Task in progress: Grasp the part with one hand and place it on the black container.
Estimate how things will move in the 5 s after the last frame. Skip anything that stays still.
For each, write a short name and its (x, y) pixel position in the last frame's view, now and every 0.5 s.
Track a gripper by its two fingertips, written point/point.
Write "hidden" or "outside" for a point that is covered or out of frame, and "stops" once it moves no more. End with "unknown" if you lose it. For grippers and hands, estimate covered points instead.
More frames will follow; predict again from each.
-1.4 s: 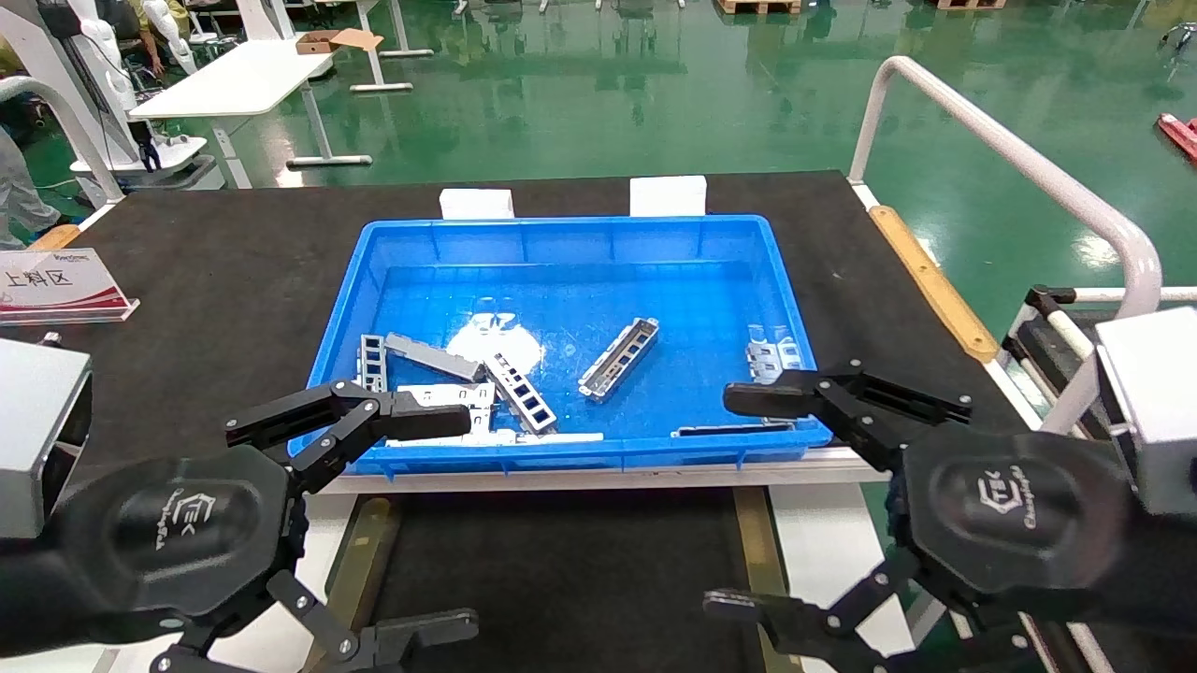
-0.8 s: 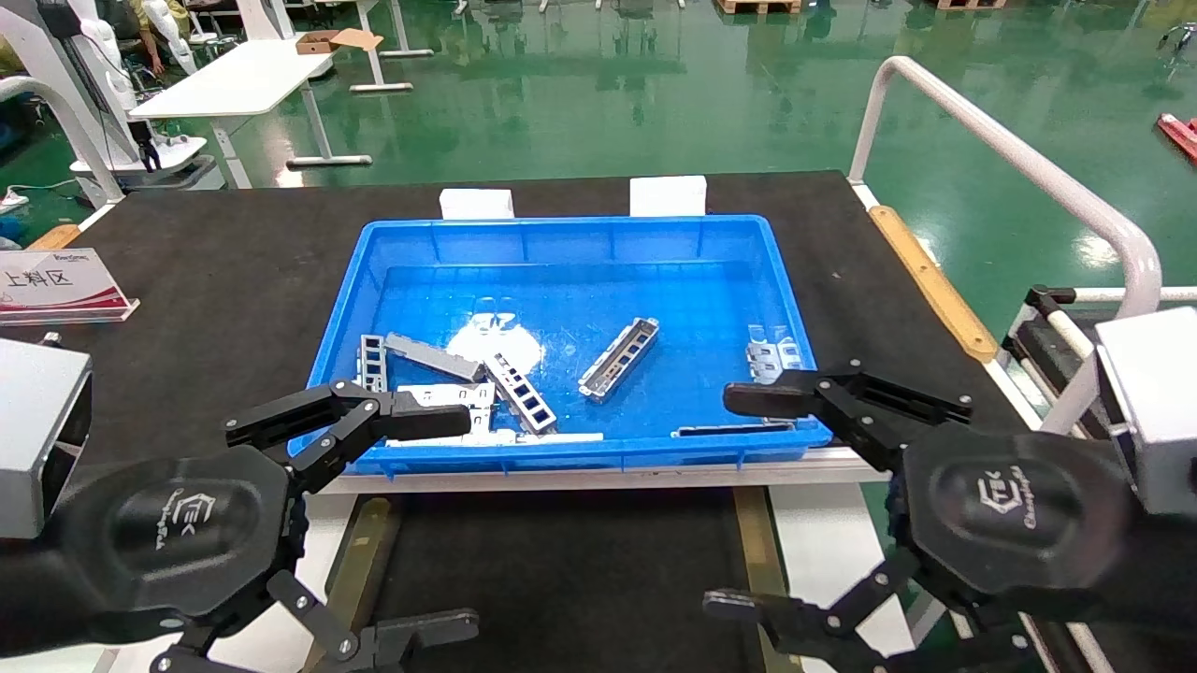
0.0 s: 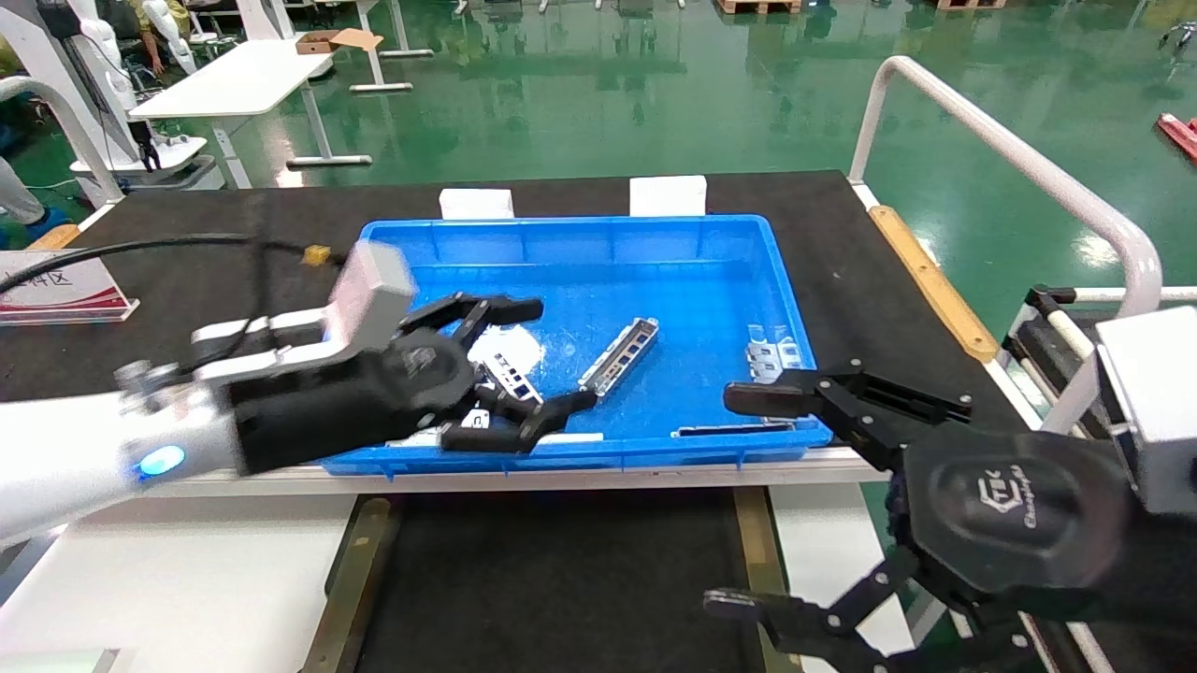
gray slotted metal part: (619, 357) (619, 357) (619, 357) (619, 357) (619, 357) (621, 350) (625, 284) (649, 301) (641, 384) (603, 471) (565, 557)
robot's left gripper: (572, 394)/(533, 320) (621, 352)/(578, 301) (622, 371)/(579, 324) (625, 380)/(583, 338) (621, 379)/(590, 350) (615, 360)/(600, 347) (616, 296)/(602, 287) (654, 305)/(642, 293) (607, 491)/(599, 472) (565, 657)/(552, 642) (569, 595)/(554, 591)
robot's right gripper: (784, 583)/(787, 424) (784, 583)/(787, 424) (784, 583)/(787, 424) (779, 576)/(783, 428) (764, 550)/(769, 444) (753, 513)/(755, 472) (752, 497)/(752, 487) stops

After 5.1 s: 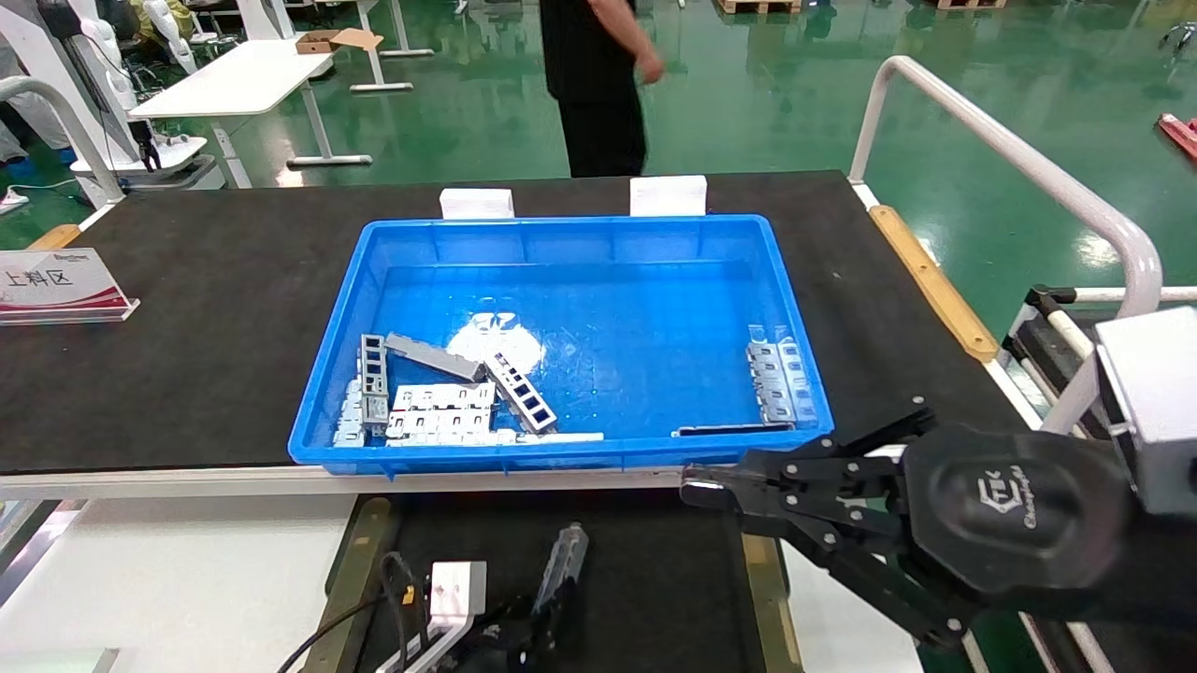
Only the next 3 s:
robot's left gripper: (568, 582)/(553, 580) (568, 559)/(553, 559) (560, 563)/(546, 565) (565, 562)/(547, 563) (560, 562)/(525, 560) (565, 613)/(515, 585) (541, 671)/(493, 607)
robot's right gripper: (752, 496)/(752, 488) (752, 496)/(752, 488) (752, 496)/(752, 488) (752, 501)/(753, 483) (756, 527)/(759, 461) (771, 564)/(775, 435) (783, 581)/(786, 425)

